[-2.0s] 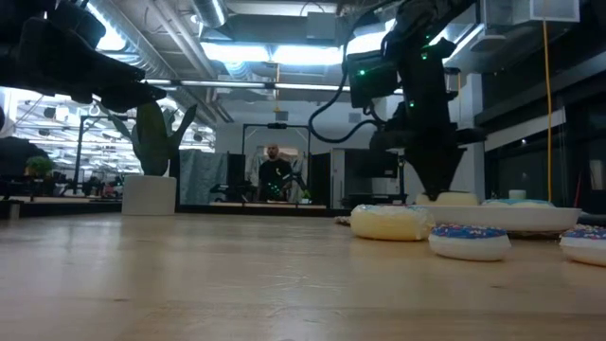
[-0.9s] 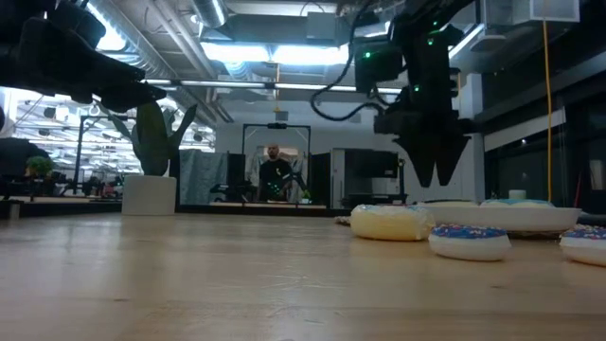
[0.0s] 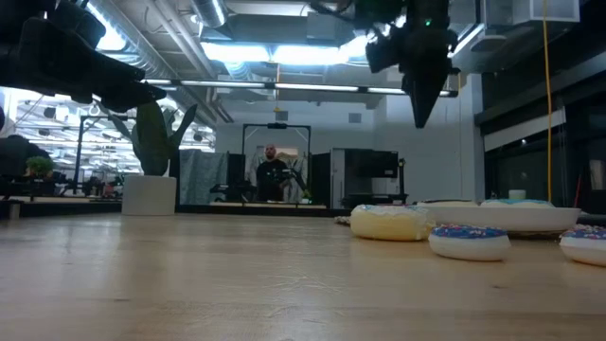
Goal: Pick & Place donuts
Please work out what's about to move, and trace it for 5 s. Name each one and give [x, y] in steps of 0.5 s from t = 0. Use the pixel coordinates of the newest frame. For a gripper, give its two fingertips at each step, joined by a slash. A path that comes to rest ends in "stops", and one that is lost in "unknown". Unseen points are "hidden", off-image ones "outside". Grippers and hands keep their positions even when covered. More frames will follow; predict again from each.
robot's right gripper: [423, 123]/[420, 128] [444, 88]/[438, 96] [451, 53]/[446, 63] [430, 8]/[426, 21] outside outside outside outside outside/[386, 16] [416, 58]/[404, 77] [443, 126]/[428, 138]

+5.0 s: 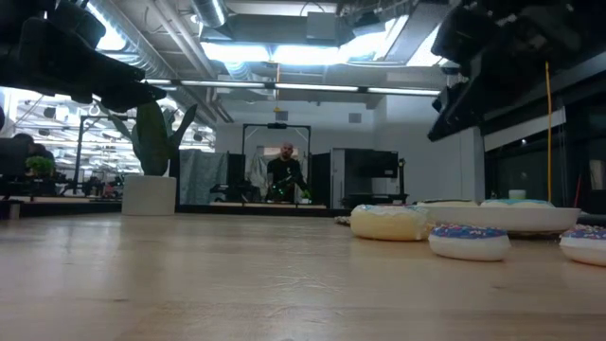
yellow donut with white icing: [392, 223] [392, 223] [392, 223] [392, 223] [392, 223] [393, 222] [372, 175] [326, 76] [304, 13] hidden hidden
robot's right gripper: [445, 128]/[430, 140] [489, 169]/[464, 176] [488, 187]/[457, 188] [440, 191]/[412, 188] [421, 222]/[395, 216] [413, 231]/[398, 226] [381, 194]/[378, 193] [323, 81]/[320, 81] outside outside outside

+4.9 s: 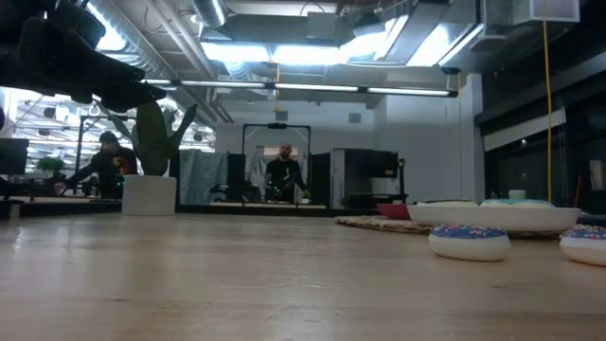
robot's right gripper: outside outside outside outside outside outside outside outside outside outside [288, 45]/[289, 45]

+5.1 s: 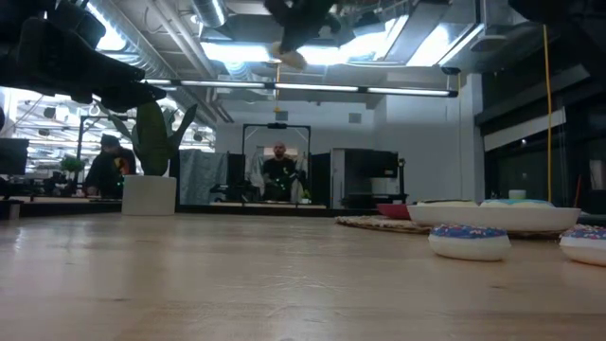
yellow donut with white icing: [288, 55] [282, 95] [305, 130] [354, 155] [417, 179] [476, 197] [483, 199] [490, 201] stops
robot's right gripper: [284, 54]/[284, 54] [271, 83]/[272, 83] [285, 125]/[287, 125] [337, 154]/[339, 154] [413, 170]/[414, 169] [476, 204]/[477, 204] [490, 216]/[490, 214] [483, 202]/[482, 199] [469, 149]/[459, 153] [470, 45]/[440, 64] outside

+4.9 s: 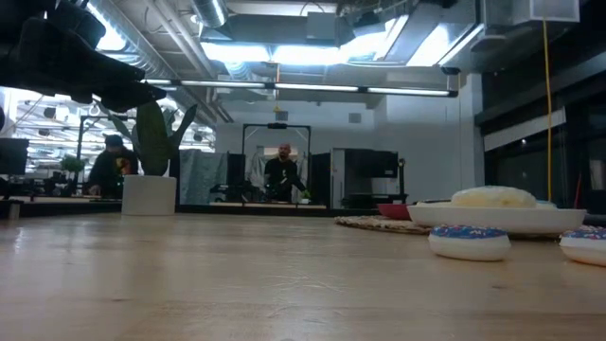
robot's right gripper: outside outside/[603, 16] outside outside outside outside outside outside outside outside outside

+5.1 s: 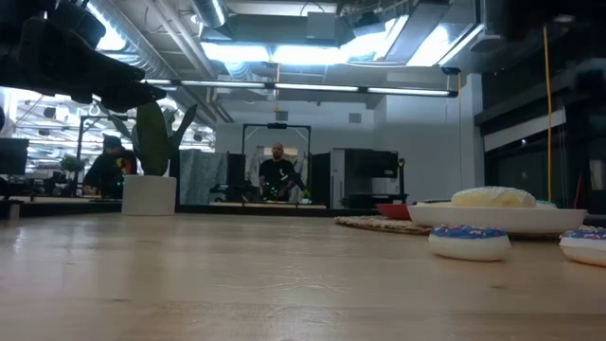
small blue sprinkled donut: hidden [375, 94] [352, 138] [358, 146] [368, 155] [382, 161] [399, 169] [420, 189] hidden hidden hidden
robot's right gripper: outside [381, 101]/[385, 107] [359, 140]/[363, 143] [362, 148]/[365, 150] [372, 156]/[375, 158] [385, 162]/[387, 163] [402, 168]/[404, 169] [424, 187]/[426, 188] [448, 204]/[448, 205] [452, 209]/[453, 209] [450, 208]/[460, 211]

